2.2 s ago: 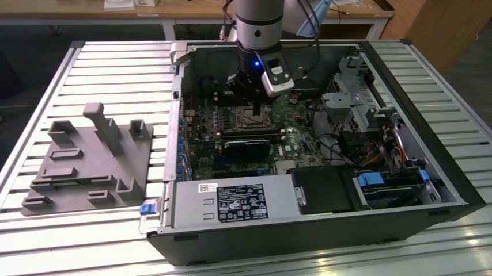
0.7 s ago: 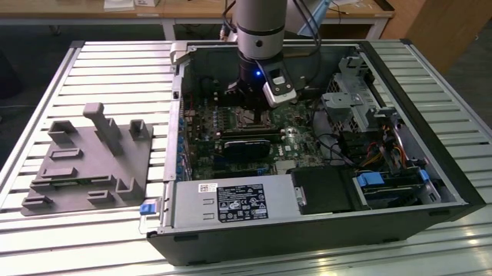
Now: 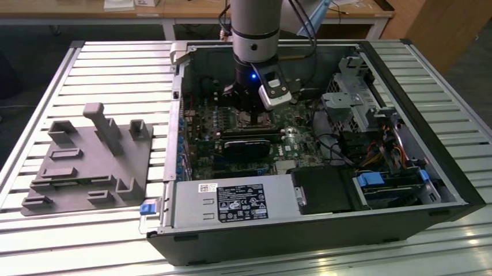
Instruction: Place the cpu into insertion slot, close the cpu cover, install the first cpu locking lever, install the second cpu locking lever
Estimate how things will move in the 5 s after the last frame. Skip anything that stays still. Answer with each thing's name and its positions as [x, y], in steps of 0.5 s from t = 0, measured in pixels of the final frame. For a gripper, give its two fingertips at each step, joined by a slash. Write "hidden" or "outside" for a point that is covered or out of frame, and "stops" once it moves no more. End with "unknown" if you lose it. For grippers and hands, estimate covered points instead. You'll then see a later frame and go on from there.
metal cpu locking lever: [238, 105] [238, 106] [238, 107] [238, 108] [238, 110] [238, 111] [238, 113] [238, 114] stops
gripper: [255, 127]/[255, 127] [253, 128]/[253, 128] [252, 129]/[252, 129] [251, 130]/[251, 130] [250, 130]/[250, 130] [248, 130]/[248, 130] [247, 131]/[247, 131] [246, 132]/[246, 132] [245, 132]/[244, 132] stops

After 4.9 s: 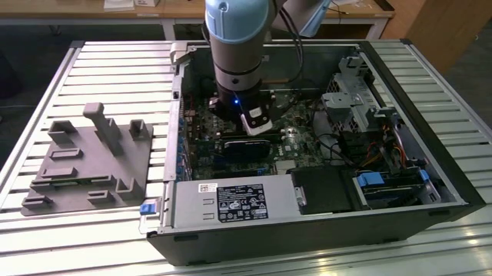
metal cpu locking lever: [236, 117] [236, 117] [236, 118] [236, 118] [236, 118] [236, 117] [237, 114] [237, 111] [238, 107] stops
gripper: [241, 132]/[241, 132] [240, 131]/[240, 131] [239, 131]/[239, 131] [239, 131]/[239, 131] [239, 131]/[239, 131] [240, 129]/[239, 129] [240, 125]/[240, 125] [241, 120]/[240, 120] [241, 116]/[241, 116] [243, 114]/[243, 114] [246, 115]/[246, 115]

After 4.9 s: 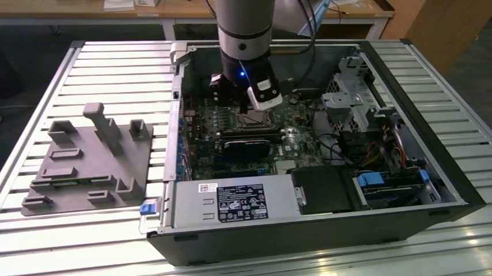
metal cpu locking lever: [238, 105] [238, 105] [238, 106] [238, 107] [238, 109] [238, 110] [238, 111] [238, 113] stops
gripper: [246, 115]/[245, 115] [248, 115]/[248, 115] [249, 118]/[248, 118] [249, 121]/[249, 121] [249, 123]/[249, 123] [247, 125]/[247, 125] [245, 127]/[245, 127] [245, 128]/[244, 128] stops

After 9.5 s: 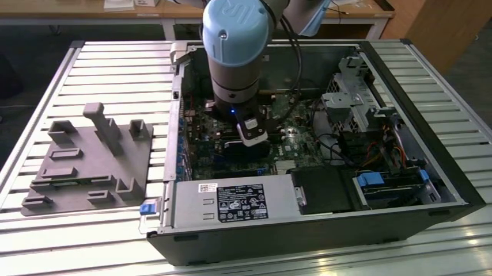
gripper: [238, 130]/[237, 130] [238, 127]/[238, 127] [238, 125]/[238, 125] [241, 126]/[241, 126] [246, 125]/[246, 125] [251, 125]/[251, 125] [252, 126]/[252, 126] [253, 124]/[253, 124] [253, 121]/[253, 121] stops

